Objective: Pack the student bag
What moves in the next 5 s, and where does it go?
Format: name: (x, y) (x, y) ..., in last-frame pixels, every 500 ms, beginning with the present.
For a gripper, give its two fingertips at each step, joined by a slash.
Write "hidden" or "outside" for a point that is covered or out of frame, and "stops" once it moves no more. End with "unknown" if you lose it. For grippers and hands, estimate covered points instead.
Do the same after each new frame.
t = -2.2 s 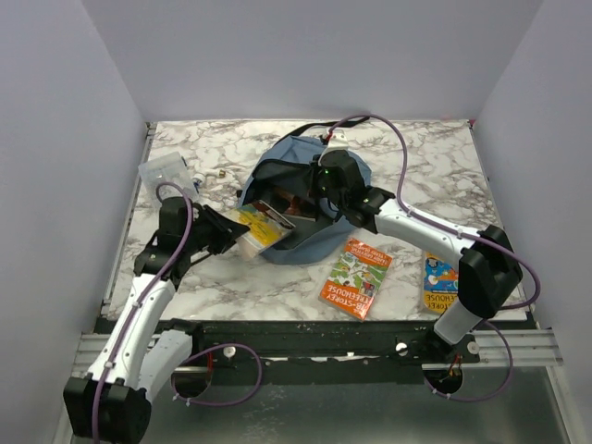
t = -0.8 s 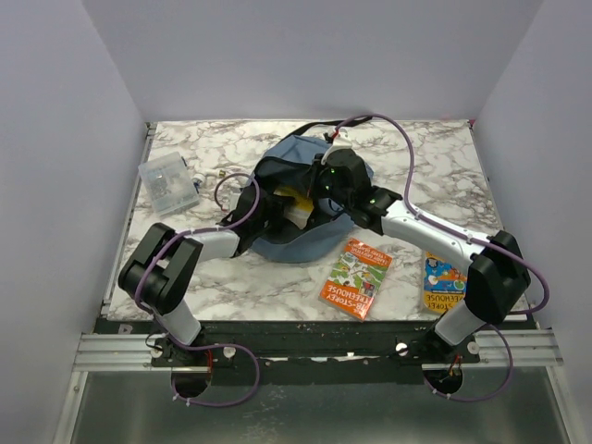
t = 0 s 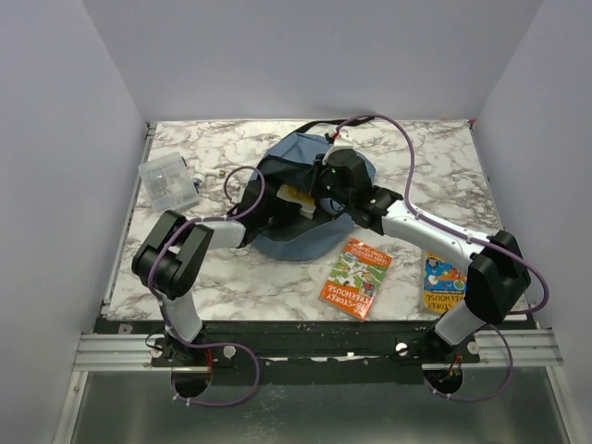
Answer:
robot's left gripper: (296, 209)/(297, 204) (282, 223)/(293, 204) (250, 199)/(267, 190) (235, 209)/(256, 202) (278, 260)/(292, 256) (311, 279)/(326, 280) (329, 283)/(338, 284) (325, 281)/(339, 282) (326, 286)/(339, 288) (334, 287)/(335, 287) (329, 278)/(330, 278)
robot's right gripper: (303, 179)/(303, 179) (307, 184)/(307, 184) (299, 206)/(327, 197) (348, 228)/(379, 230) (374, 247)/(400, 263) (367, 258)/(390, 271) (362, 267)/(384, 279) (362, 265)/(384, 277) (361, 265)/(383, 277) (363, 267)/(385, 280) (359, 277)/(381, 293)

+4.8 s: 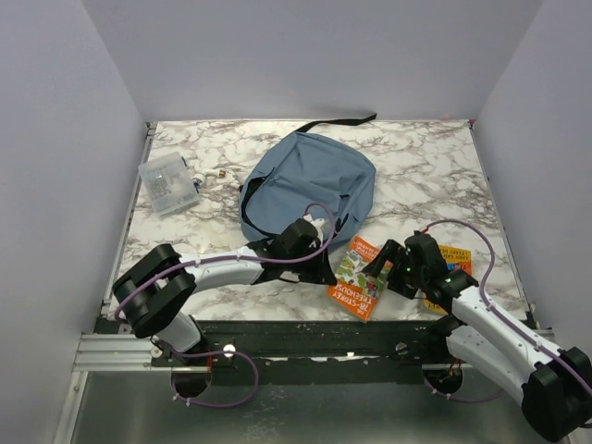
orange and green book: (362, 278) (362, 284) (362, 288) (362, 285) (360, 277) (362, 267) (370, 228) (351, 193) (327, 177) (320, 180) (317, 186)
robot's left gripper: (334, 281)/(335, 281) (331, 285)/(332, 285) (334, 291)/(335, 291) (335, 290)/(336, 290) (334, 289)/(335, 289) (332, 289)/(338, 289) (321, 254)/(336, 261) (299, 225)/(310, 232) (305, 208)/(314, 213) (309, 196)/(314, 198) (312, 197)/(313, 198)
robot's right gripper: (364, 270)/(387, 285) (356, 297)/(374, 312) (355, 308)/(369, 324) (358, 305)/(368, 318) (360, 288)/(368, 299) (358, 272)/(361, 275) (376, 229)/(379, 232) (349, 190)/(348, 193) (326, 181)/(323, 184) (315, 186)/(312, 188) (318, 184)/(316, 186)

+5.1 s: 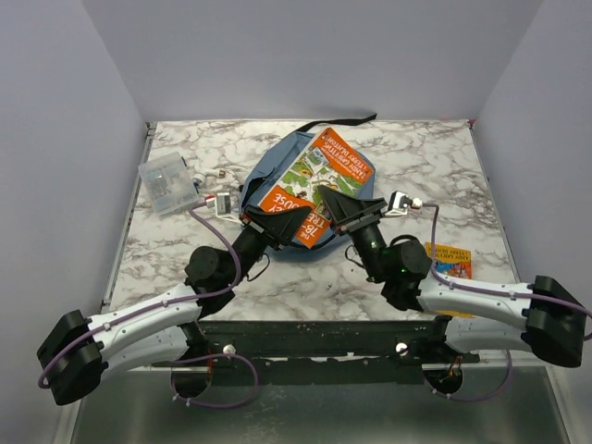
orange and green book: (316, 187) (250, 190) (230, 203) (210, 217) (210, 227) (229, 232) (264, 235) (273, 226) (278, 216) (287, 212) (293, 209)
robot's left gripper: (306, 202)/(308, 203) (247, 206)/(253, 206) (204, 225)/(212, 224) (202, 231)/(209, 230) (208, 241)/(215, 239) (221, 243)/(227, 241) (256, 245)/(260, 241) (265, 234)/(266, 229) (273, 221)/(274, 216) (289, 202)/(290, 197) (290, 222)/(293, 202)
robot's right gripper: (322, 184)/(319, 189) (325, 202)/(351, 200) (286, 240)/(309, 219) (281, 243)/(292, 229) (292, 226)/(292, 226) (307, 194)/(307, 194) (303, 200)/(303, 200) (305, 198)/(305, 198) (303, 199)/(303, 199) (303, 201)/(303, 201) (308, 203)/(308, 203)

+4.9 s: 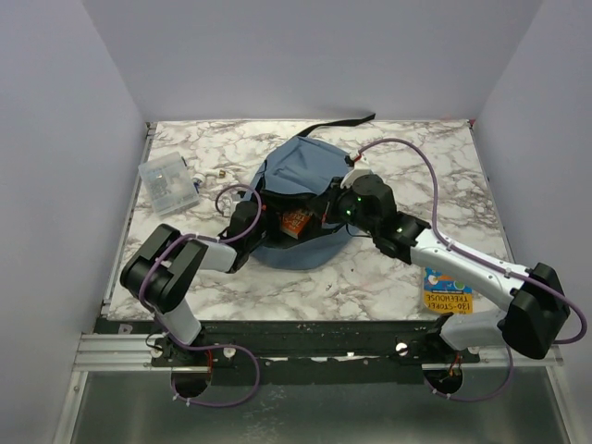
orange and green book: (293, 208) (294, 209) (299, 204) (303, 200) (303, 200) hidden hidden hidden hidden hidden hidden
yellow and blue book: (448, 280) (448, 280) (448, 280) (448, 280) (448, 280) (448, 280) (448, 280) (448, 280) (409, 279) (352, 281) (339, 281)
robot's left gripper: (291, 220)/(293, 199) (284, 231)/(290, 210) (303, 204)/(305, 198) (287, 232)/(300, 211) (246, 215)/(264, 204) (189, 203)/(221, 203) (196, 208)/(232, 219) (200, 212)/(235, 226) (201, 212)/(236, 226) (206, 207)/(241, 217) (243, 238)/(264, 235)
robot's right gripper: (308, 203)/(308, 203) (308, 203)/(308, 203) (307, 203)/(307, 203) (307, 203)/(307, 203) (301, 211)/(315, 208) (340, 193)/(368, 191) (461, 216)/(473, 245) (470, 249)/(476, 280) (434, 249)/(441, 277) (356, 271)/(375, 290) (336, 285)/(359, 295)

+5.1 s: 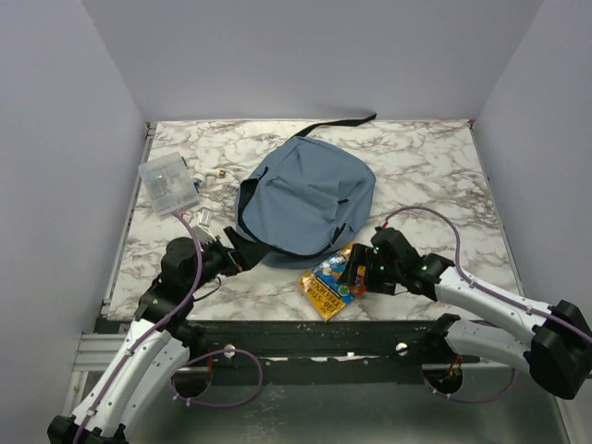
yellow and blue book: (339, 281) (341, 282) (341, 282) (342, 282) (344, 282) (343, 281) (341, 278) (339, 276) (341, 267) (344, 261) (362, 219)
robot's left gripper: (250, 251)/(269, 246) (273, 287)/(286, 275) (279, 293)/(289, 282) (297, 285)/(307, 281) (304, 282)/(304, 282) (308, 276)/(308, 276) (316, 268)/(316, 268) (318, 265)/(318, 265) (316, 264)/(316, 264) (302, 273)/(310, 263) (310, 265)/(319, 253)
robot's right gripper: (340, 280)/(365, 287) (357, 247)/(385, 256) (351, 257)/(375, 265) (349, 260)/(371, 266) (358, 256)/(382, 262) (350, 263)/(372, 271) (352, 281)/(367, 298) (348, 275)/(353, 295) (349, 275)/(350, 279) (360, 265)/(361, 268) (379, 230)/(379, 233)

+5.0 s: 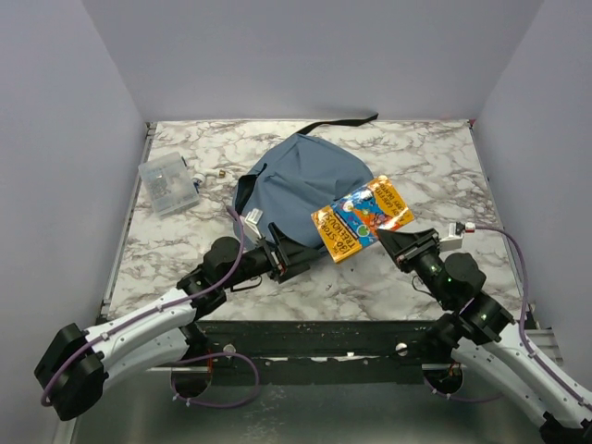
blue backpack: (302, 200) (302, 200) (302, 200) (302, 200) (302, 200) (302, 200) (302, 200) (307, 202) (301, 216) (297, 221) (296, 221)
orange and green book: hidden hidden hidden hidden hidden hidden hidden (303, 203) (299, 213) (297, 216) hidden
yellow and blue book: (362, 218) (360, 212) (358, 208) (322, 199) (230, 186) (191, 202) (188, 208) (213, 225) (235, 238) (259, 242) (277, 235)
robot's left gripper: (309, 265)/(319, 253) (328, 252)/(334, 238) (340, 229)/(344, 223) (322, 219)/(325, 218) (220, 210)/(225, 209) (189, 228)/(195, 227) (185, 235)/(191, 233) (217, 247)/(222, 245) (231, 250)/(235, 247) (259, 261)/(261, 257) (278, 249)/(279, 245)
robot's right gripper: (379, 230)/(379, 233) (378, 221)/(378, 224) (375, 222)/(374, 224) (380, 224)/(384, 231) (350, 232)/(375, 230) (278, 260)/(301, 238) (290, 238)/(297, 231) (317, 211)/(317, 211) (305, 216)/(305, 216) (303, 214)/(303, 214) (301, 220)/(301, 220)

